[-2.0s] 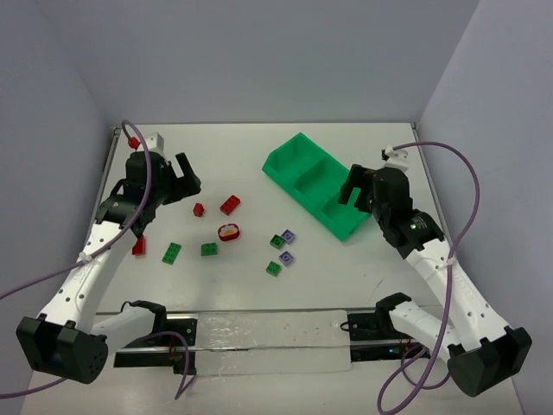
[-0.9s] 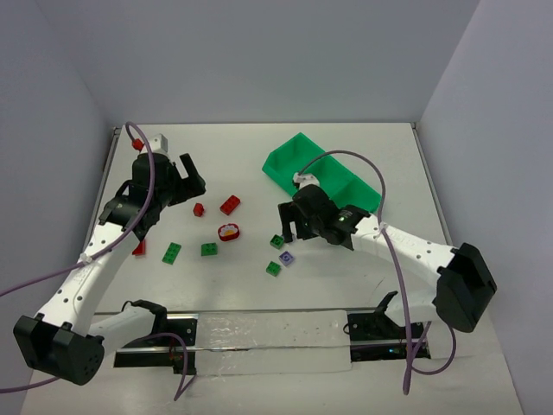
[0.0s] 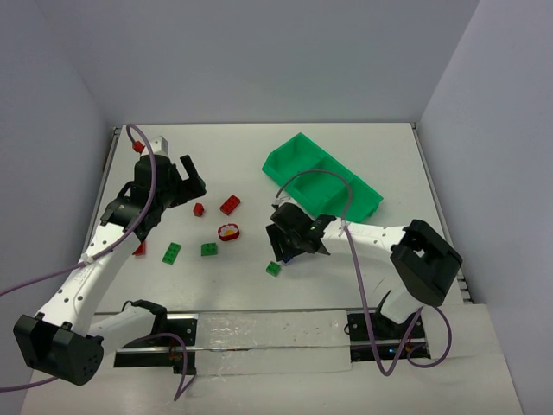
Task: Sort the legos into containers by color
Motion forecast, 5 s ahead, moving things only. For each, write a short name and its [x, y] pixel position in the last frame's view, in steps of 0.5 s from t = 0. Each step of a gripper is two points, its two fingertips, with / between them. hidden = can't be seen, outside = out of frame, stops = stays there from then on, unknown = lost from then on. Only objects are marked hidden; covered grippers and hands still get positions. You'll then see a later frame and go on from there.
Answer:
purple square brick: [286, 258] [288, 259] hidden hidden hidden hidden hidden hidden hidden [353, 215] hidden
purple square brick: hidden hidden [288, 236] [288, 236] [288, 236] hidden hidden hidden hidden [345, 213] hidden
robot's right gripper: [276, 255]/[294, 248] [280, 257]/[294, 251] [288, 247]/[298, 244] [334, 206]/[345, 208] [330, 203]/[357, 206] [285, 240]/[306, 230] [282, 244]/[297, 236] [281, 238]/[291, 233] [293, 210]/[303, 207] [339, 201]/[355, 204] [294, 206]/[321, 201]

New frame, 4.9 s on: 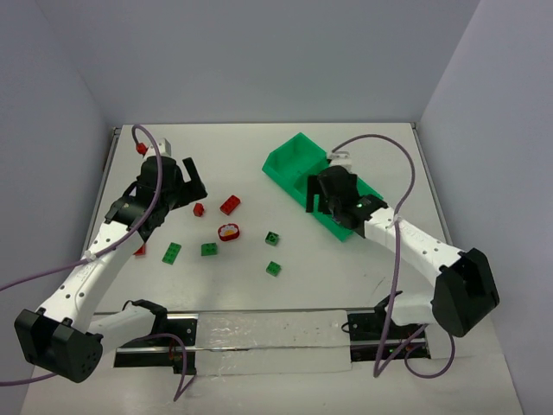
small green square brick: [271, 239] hidden hidden hidden [316, 195] [319, 191] [321, 188] [321, 188] [321, 188] [321, 188] hidden
small green square brick: [273, 269] [273, 269] [273, 269] [273, 269] [273, 269] [273, 269] hidden hidden hidden [316, 197] hidden
robot's left gripper: [173, 195]/[202, 185] [171, 197]/[200, 187] [169, 198]/[199, 188] [169, 199]/[198, 189] [168, 200]/[198, 190] [167, 200]/[197, 190] [167, 200]/[197, 189] [167, 200]/[196, 189] [166, 201]/[196, 190] [163, 205]/[193, 195] [163, 208]/[193, 198]
robot's right gripper: [311, 201]/[338, 200] [268, 244]/[289, 230] [266, 242]/[279, 233] [273, 218]/[283, 213] [305, 187]/[321, 186] [294, 187]/[319, 183] [260, 271]/[280, 253] [266, 274]/[278, 262] [281, 232]/[291, 228] [311, 179]/[325, 179] [296, 177]/[320, 175]

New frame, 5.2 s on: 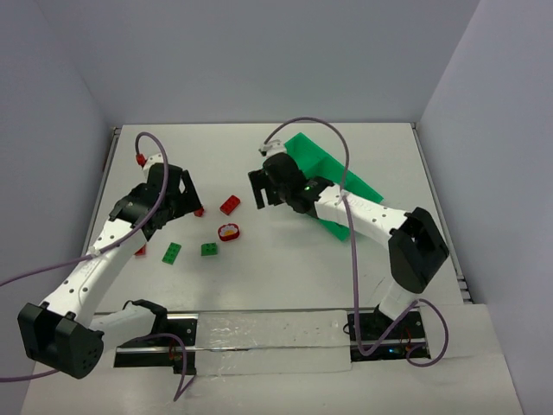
long red studded brick: [230, 205] [230, 205] [230, 205] [230, 205] [230, 205] [230, 204] [247, 169] [275, 139] [288, 154] [289, 164] [289, 164]
robot's left gripper: [163, 212]/[193, 201] [156, 208]/[186, 194] [184, 197]/[213, 193] [209, 204]/[233, 207] [220, 198]/[242, 203] [227, 200]/[235, 202] [247, 153]/[255, 154] [274, 131]/[281, 130] [283, 148]/[296, 146] [260, 145]/[281, 143] [179, 201]/[205, 192]
robot's right gripper: [258, 196]/[283, 188] [228, 202]/[255, 198] [256, 211]/[283, 206] [294, 203]/[324, 201] [311, 192]/[342, 192] [317, 185]/[349, 185] [323, 180]/[356, 181] [331, 181]/[364, 185] [333, 182]/[366, 187] [333, 186]/[366, 191] [330, 189]/[362, 193]

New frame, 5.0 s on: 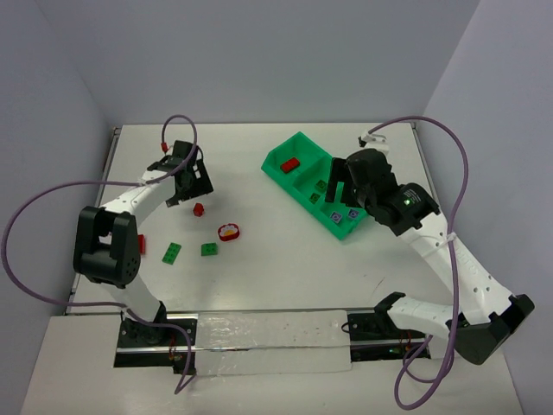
small red brick: [199, 209] [199, 209] [210, 197] [254, 156] [283, 153] [292, 168] stops
red rectangular block: [138, 245] hidden hidden hidden [138, 245] [138, 245] [138, 245] [138, 245] [141, 242] [149, 233] [178, 190]
robot's left gripper: [179, 201]/[205, 192] [185, 215]/[204, 209] [203, 200]/[213, 198] [256, 151]/[265, 150] [280, 152]/[289, 149] [263, 154]/[282, 151] [146, 211]/[169, 193] [127, 241]/[145, 217] [137, 250]/[152, 228] [146, 243]/[153, 232] [173, 195]/[180, 190]

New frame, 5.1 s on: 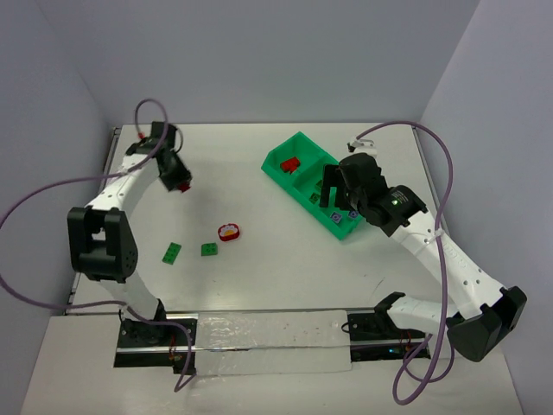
red rectangular block: [182, 184] [270, 151] [280, 154] [287, 156] stops
red oval flower brick: [228, 232] [228, 232] [228, 232] [228, 232] [228, 232] [228, 232] [228, 232] [227, 230] [240, 205] [272, 156] [289, 155]
robot's left gripper: [179, 188]/[187, 183] [265, 152]/[273, 150] [286, 157]/[299, 153] [267, 159]/[288, 154] [221, 204]/[248, 205] [215, 225]/[243, 225] [213, 231]/[240, 226] [217, 231]/[236, 227] [229, 201]/[248, 196] [265, 153]/[283, 148] [278, 147]/[298, 141]

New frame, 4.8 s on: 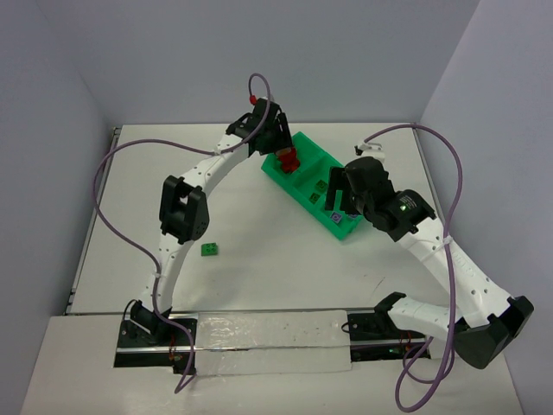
red oval flower brick: [285, 153] [298, 160] [304, 158] [304, 158] [304, 158] [304, 158] [304, 158] [304, 158] hidden hidden [304, 158]
wide green brick: [209, 249] [209, 249] [209, 249] [209, 249] [209, 249] [213, 245] [240, 218] hidden [309, 181] [309, 183] [308, 186]
robot's left gripper: [276, 149]/[292, 144] [278, 148]/[301, 141] [217, 183]/[245, 177] [196, 248]/[222, 232] [204, 257]/[220, 236] [206, 259]/[217, 239] [212, 252]/[217, 243] [278, 195]/[287, 192] [308, 183]/[316, 181] [307, 182]/[328, 177] [224, 197]/[252, 188]
robot's right gripper: [329, 197]/[361, 200] [329, 198]/[361, 201] [326, 200]/[358, 203] [323, 201]/[354, 203] [324, 200]/[355, 203] [325, 200]/[357, 202] [326, 200]/[357, 202] [332, 197]/[363, 200] [339, 195]/[372, 200] stops

